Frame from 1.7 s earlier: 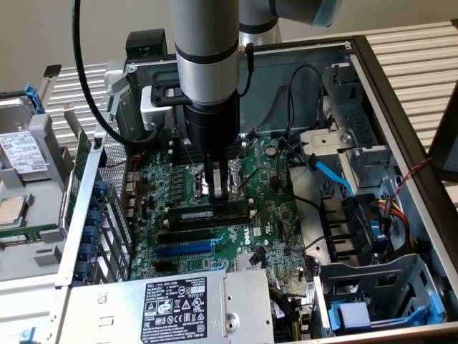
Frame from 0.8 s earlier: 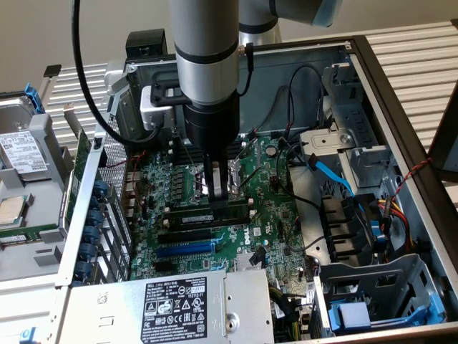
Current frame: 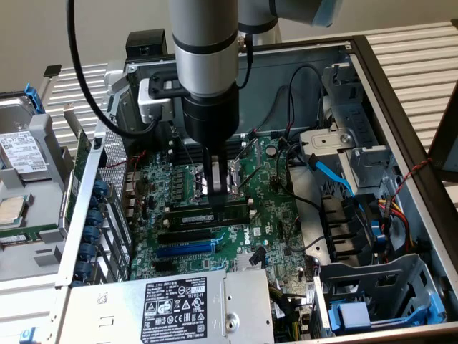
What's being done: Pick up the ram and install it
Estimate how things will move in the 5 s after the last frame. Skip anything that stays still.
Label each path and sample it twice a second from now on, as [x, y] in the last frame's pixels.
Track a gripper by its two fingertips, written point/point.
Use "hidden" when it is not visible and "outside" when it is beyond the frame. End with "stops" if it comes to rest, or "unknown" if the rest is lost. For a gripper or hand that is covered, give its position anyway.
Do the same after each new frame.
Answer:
black robot gripper: [220, 213]/[218, 202] [219, 212]/[218, 202] [219, 212]/[217, 202] [218, 211]/[217, 201] [218, 210]/[216, 201] [216, 206]/[215, 200] [215, 204]/[214, 200] [213, 205]/[213, 201] [212, 205]/[211, 201] stops

